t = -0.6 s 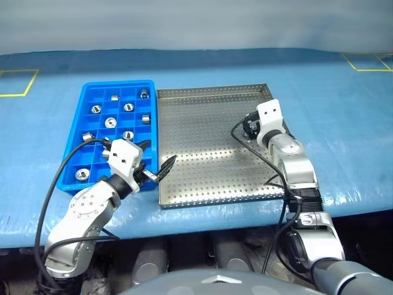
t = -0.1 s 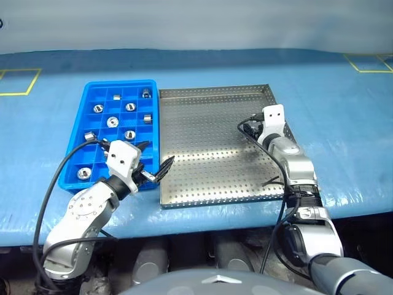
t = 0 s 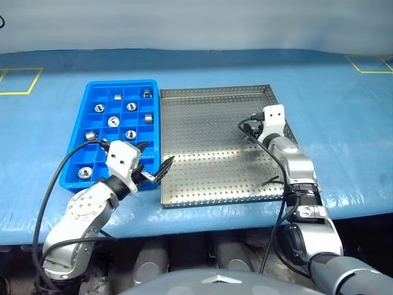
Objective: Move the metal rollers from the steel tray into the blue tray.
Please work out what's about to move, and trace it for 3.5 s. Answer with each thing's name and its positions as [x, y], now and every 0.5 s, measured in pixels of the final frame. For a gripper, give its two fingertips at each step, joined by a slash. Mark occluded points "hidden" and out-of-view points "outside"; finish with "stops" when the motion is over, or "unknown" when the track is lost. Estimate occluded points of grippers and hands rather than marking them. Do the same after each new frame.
metal roller: [251, 136] [240, 125] [228, 114] [161, 134] [154, 143] [154, 148] [155, 149] hidden
left gripper: [149, 141]/[174, 156] [145, 144]/[171, 159] [141, 147]/[167, 161] [132, 155]/[159, 168] [126, 159]/[153, 171] [130, 153]/[157, 166] [145, 139]/[171, 153] [156, 131]/[179, 146]
right gripper: [247, 138]/[259, 132] [234, 128]/[246, 121] [221, 118]/[234, 111] [154, 141]/[167, 129] [146, 146]/[157, 132] [154, 131]/[167, 116] [194, 116]/[208, 104] [232, 128]/[248, 120]

